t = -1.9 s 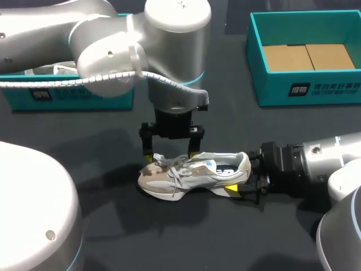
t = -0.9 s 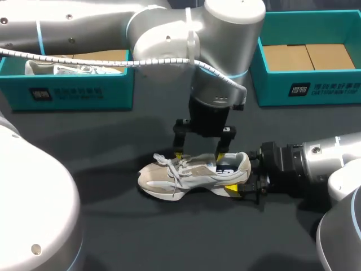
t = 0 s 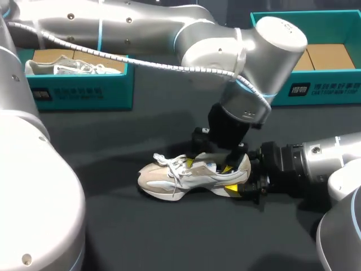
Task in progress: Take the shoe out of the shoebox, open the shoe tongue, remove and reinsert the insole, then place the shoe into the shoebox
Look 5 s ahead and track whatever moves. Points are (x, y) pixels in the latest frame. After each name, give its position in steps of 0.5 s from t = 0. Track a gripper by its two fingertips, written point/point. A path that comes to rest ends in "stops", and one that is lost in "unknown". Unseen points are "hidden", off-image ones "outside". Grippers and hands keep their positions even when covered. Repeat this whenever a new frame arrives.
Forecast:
robot's left gripper: (190, 166)/(220, 171) (186, 166)/(210, 174) (186, 164)/(203, 170) (184, 161)/(201, 166) (194, 162)/(198, 164) (184, 163)/(185, 163) (163, 167)/(164, 167) (149, 177)/(152, 177) (131, 178)/(154, 175) (147, 160)/(171, 159) (178, 133)/(184, 135)

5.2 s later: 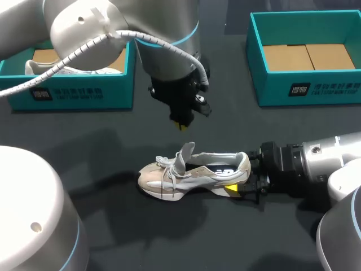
robot's left gripper: (184, 128)/(184, 128) (194, 139)/(194, 139) (209, 147)/(209, 147) (209, 153)/(209, 153) (213, 156)/(213, 156) (220, 163)/(220, 163) (215, 171)/(215, 171) (204, 180)/(204, 180) (207, 178)/(207, 186) (212, 178)/(211, 186) (211, 178)/(211, 179)

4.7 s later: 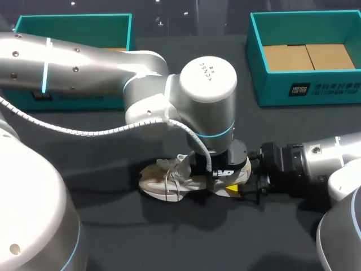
blue and black insole: (194, 177) (193, 176) (192, 175) (189, 172) (196, 169) (206, 166) (211, 167) stops
robot's left gripper: (211, 179)/(211, 183) (211, 177)/(211, 178) (205, 174)/(205, 175) (197, 173)/(197, 173) (207, 167)/(207, 168) (221, 161)/(221, 162) (225, 160)/(226, 166) (221, 156)/(225, 172) (225, 155)/(231, 169) (224, 156)/(230, 169) (222, 156)/(227, 166)

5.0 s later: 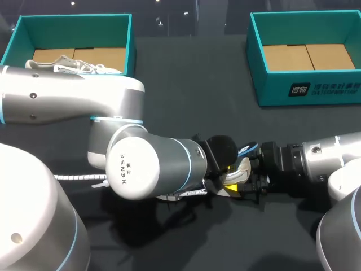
blue and black insole: (211, 167) (220, 162) (228, 156) (234, 145) (244, 121) (231, 100) (222, 76) (204, 72) (187, 72) (184, 74) (183, 73)
robot's left gripper: (222, 156)/(227, 166) (229, 158)/(230, 160) (243, 152)/(243, 154) (251, 144)/(252, 146) (261, 115)/(262, 117) (243, 101)/(243, 103) (231, 66)/(232, 67) (211, 64)/(212, 65) (196, 66)/(196, 68) (193, 68)/(193, 69) (193, 68)/(193, 69)

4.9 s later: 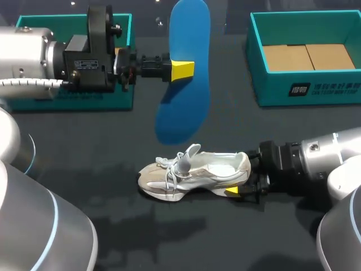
blue and black insole: (184, 74) (181, 71) (177, 69) stops
robot's left gripper: (193, 68)/(193, 69) (192, 66)/(192, 67) (184, 64)/(184, 65) stops
robot's right gripper: (226, 191)/(226, 167) (234, 193)/(234, 167) (249, 188)/(249, 163) (252, 178)/(253, 153) (251, 181)/(253, 155) (250, 180)/(252, 154) (250, 180)/(252, 154) (254, 180)/(256, 154) (250, 177)/(252, 149) (245, 169)/(246, 140) (235, 159)/(236, 131)

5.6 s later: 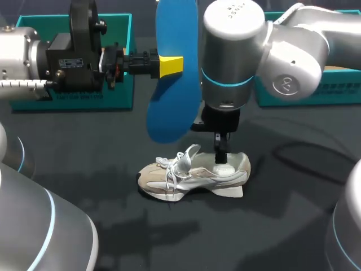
white and beige sneaker: (195, 176) (195, 176) (195, 175) (195, 174) (196, 169) (198, 164) (199, 161) (201, 162) (201, 168) (201, 172) (200, 174)
robot's right gripper: (220, 165)/(219, 139) (214, 168)/(213, 142) (213, 168)/(211, 149) (212, 163)/(212, 162) (212, 158)/(212, 157) (216, 158)/(216, 157) (218, 162)/(219, 161) (214, 169)/(216, 169) (214, 175)/(216, 175) (213, 178)/(215, 178) (213, 182)/(214, 182)

